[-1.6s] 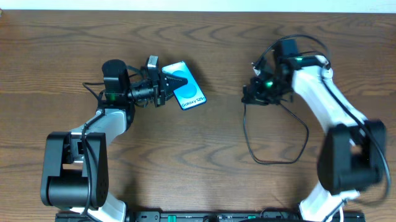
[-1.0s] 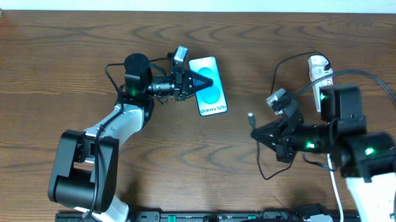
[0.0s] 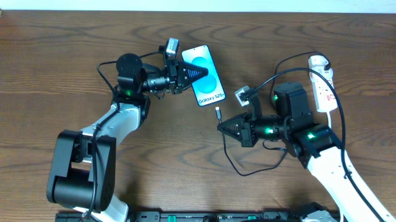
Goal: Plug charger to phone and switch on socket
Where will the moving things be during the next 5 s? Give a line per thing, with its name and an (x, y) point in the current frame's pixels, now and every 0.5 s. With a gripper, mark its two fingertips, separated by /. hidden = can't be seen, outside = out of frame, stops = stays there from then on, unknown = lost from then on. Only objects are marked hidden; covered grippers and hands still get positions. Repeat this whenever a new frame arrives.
robot's right gripper: (219, 127)/(219, 127) (216, 125)/(216, 125) (216, 124)/(216, 124) (214, 123)/(214, 123) (213, 126)/(213, 126) (214, 130)/(214, 130) (214, 130)/(214, 130) (214, 129)/(214, 129) (213, 128)/(213, 128) (213, 123)/(213, 123) (210, 123)/(216, 116)

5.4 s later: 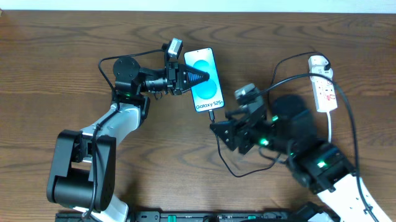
Galaxy smartphone with blue screen: (204, 80) (204, 80) (206, 79) (208, 79) (212, 80) (233, 80) (234, 95) (236, 97) (237, 98) stops
black charging cable: (267, 118) (267, 118) (268, 118) (268, 118) (269, 118) (280, 119) (280, 123) stops
robot's left gripper: (208, 74)/(208, 74) (208, 74)/(208, 74) (206, 72)/(206, 71) (209, 67)/(209, 67) (216, 77)/(217, 77) (237, 75)/(237, 74) (238, 93)/(238, 93) (243, 101)/(244, 101) (243, 102)/(244, 102) (238, 98)/(245, 95) (231, 100)/(242, 96)
robot's right gripper: (212, 126)/(225, 116) (208, 126)/(219, 121) (206, 114)/(206, 114) (208, 109)/(208, 109) (218, 115)/(249, 106) (277, 104)/(316, 107) (282, 103)/(323, 108) (285, 100)/(326, 107) (286, 99)/(325, 108) (285, 99)/(324, 107) (280, 97)/(318, 106)

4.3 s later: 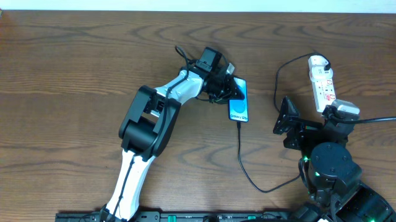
robot's left gripper: (239, 99)/(244, 96) (234, 100)/(243, 96) (231, 100)/(241, 96) (229, 100)/(240, 96) (225, 100)/(236, 96) (225, 100)/(236, 96) (224, 100)/(235, 96) (213, 98)/(232, 91) (152, 89)/(172, 80) (75, 112)/(105, 96) (51, 164)/(93, 142)
robot's right gripper: (286, 99)/(325, 108) (281, 97)/(319, 106) (280, 97)/(318, 106) (279, 97)/(318, 106) (279, 97)/(318, 106) (279, 97)/(318, 106) (279, 98)/(318, 106) (277, 103)/(315, 111) (292, 110)/(292, 110) (337, 116)/(337, 116) (351, 89)/(351, 89)

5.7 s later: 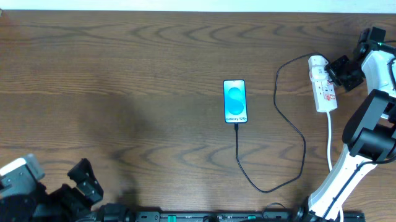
robot's left gripper: (43, 184)/(86, 161) (39, 196)/(83, 173) (39, 198)/(82, 176) outside outside outside outside outside (52, 173)/(87, 159) (87, 134)/(116, 123) (95, 132)/(122, 121)
robot's right gripper: (333, 80)/(333, 80) (330, 80)/(330, 80) (332, 79)/(332, 79) outside outside outside (389, 34)/(390, 34) outside outside stops

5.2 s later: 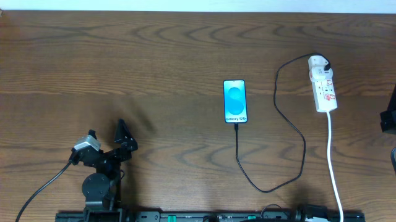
robot's left gripper: (94, 132)/(120, 121) (97, 134)/(124, 122) (95, 132)/(122, 122) (95, 132)/(122, 122) (94, 132)/(123, 122) (97, 129)/(130, 125) stops
robot's right gripper: outside outside outside outside outside outside (370, 189)/outside (356, 132)/(390, 155) (331, 116)/(359, 134) (324, 116)/(350, 128) (319, 117)/(345, 128)

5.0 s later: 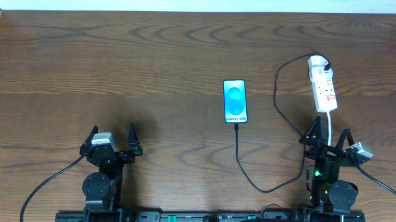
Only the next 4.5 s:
robot's right gripper: (319, 117)/(345, 128) (303, 123)/(334, 130) (302, 123)/(333, 130) (298, 125)/(333, 127) (298, 125)/(333, 127) (298, 125)/(333, 127) (296, 125)/(331, 127) (287, 126)/(321, 125) stops

